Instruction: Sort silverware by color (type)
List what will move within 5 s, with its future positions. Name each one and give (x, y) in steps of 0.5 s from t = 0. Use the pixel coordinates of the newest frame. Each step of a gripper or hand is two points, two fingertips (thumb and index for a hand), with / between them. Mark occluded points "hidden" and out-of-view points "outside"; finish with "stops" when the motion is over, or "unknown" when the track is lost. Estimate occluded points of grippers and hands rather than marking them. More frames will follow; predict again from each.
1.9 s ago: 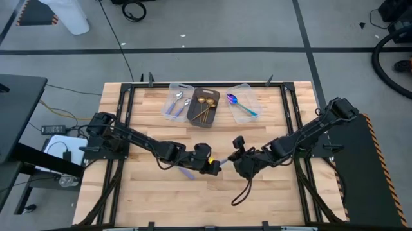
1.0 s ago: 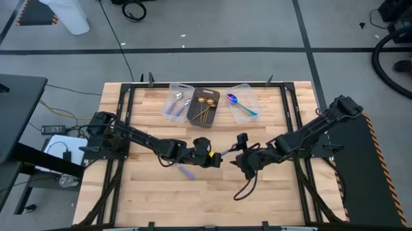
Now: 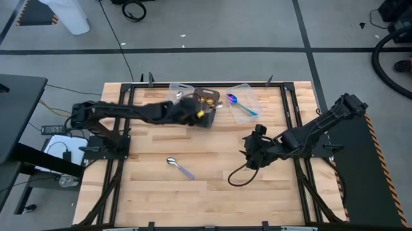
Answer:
silver spoon with lavender handle: (210, 108) (193, 100) (181, 98) (177, 102) (178, 104) (179, 105) hidden (179, 105) stops
robot's left gripper: (207, 120)/(208, 120) (191, 107)/(192, 107) (179, 102)/(179, 102) (175, 104)/(176, 104) (179, 100)/(181, 100) (172, 95)/(179, 96) (175, 112)/(182, 113) (171, 140)/(178, 140) (177, 163)/(184, 161) (172, 170)/(179, 168) (177, 168)/(183, 166)
robot's right gripper: (240, 151)/(243, 139) (235, 138)/(240, 127) (233, 132)/(239, 121) (231, 129)/(237, 120) (224, 134)/(229, 126) (227, 150)/(229, 142) (228, 155)/(229, 146) (229, 159)/(229, 149) (231, 162)/(230, 152) stops

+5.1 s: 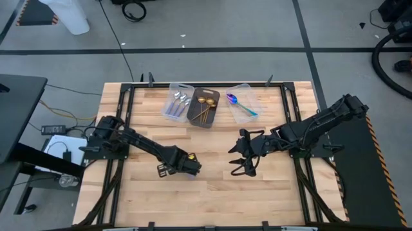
robot's left gripper: (178, 169)/(184, 166) (176, 171)/(178, 171) (178, 166)/(179, 166) (182, 153)/(182, 153) (180, 163)/(185, 166) (177, 174)/(183, 178) (179, 172)/(184, 179) (177, 177)/(182, 184) (172, 173)/(176, 181) (178, 165)/(181, 172) (175, 165)/(179, 170)
robot's right gripper: (230, 163)/(229, 153) (230, 163)/(229, 153) (229, 161)/(228, 152) (228, 160)/(228, 150) (228, 159)/(228, 149) (229, 157)/(229, 148) (228, 154)/(229, 145) (228, 154)/(229, 146) (228, 154)/(229, 145) (225, 149)/(227, 141) (225, 149)/(227, 141)

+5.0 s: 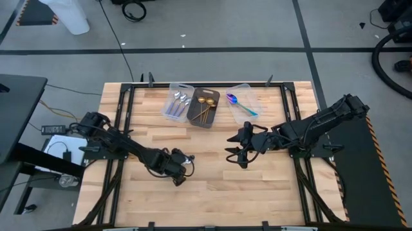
silver spoon with lavender handle: (182, 166) (182, 165) (181, 146) (174, 110) (176, 100) (180, 96) (179, 102) stops
robot's left gripper: (175, 165)/(179, 170) (175, 165)/(176, 167) (178, 150)/(180, 151) (175, 116)/(176, 117) (172, 99)/(174, 100) (178, 95)/(180, 96) (174, 104)/(176, 106) (179, 99)/(184, 103) (173, 98)/(176, 100) (162, 102)/(165, 103) (155, 101)/(158, 103)
robot's right gripper: (225, 149)/(227, 141) (225, 150)/(227, 141) (225, 150)/(227, 142) (225, 151)/(226, 142) (221, 142)/(223, 134) (221, 122)/(225, 116) (222, 114)/(226, 108) (220, 112)/(224, 106) (234, 101)/(237, 98) (255, 95)/(258, 94) (273, 91)/(275, 91)

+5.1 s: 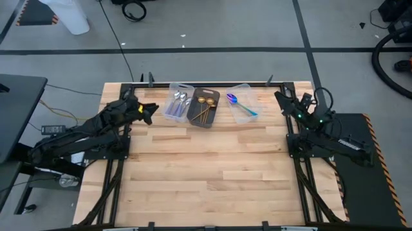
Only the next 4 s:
human hand: outside outside outside outside outside (12, 192)/(9, 202) (4, 198)/(3, 209) outside outside
robot's left gripper: (156, 103)/(159, 105) (161, 116)/(163, 118) (165, 128)/(166, 130) stops

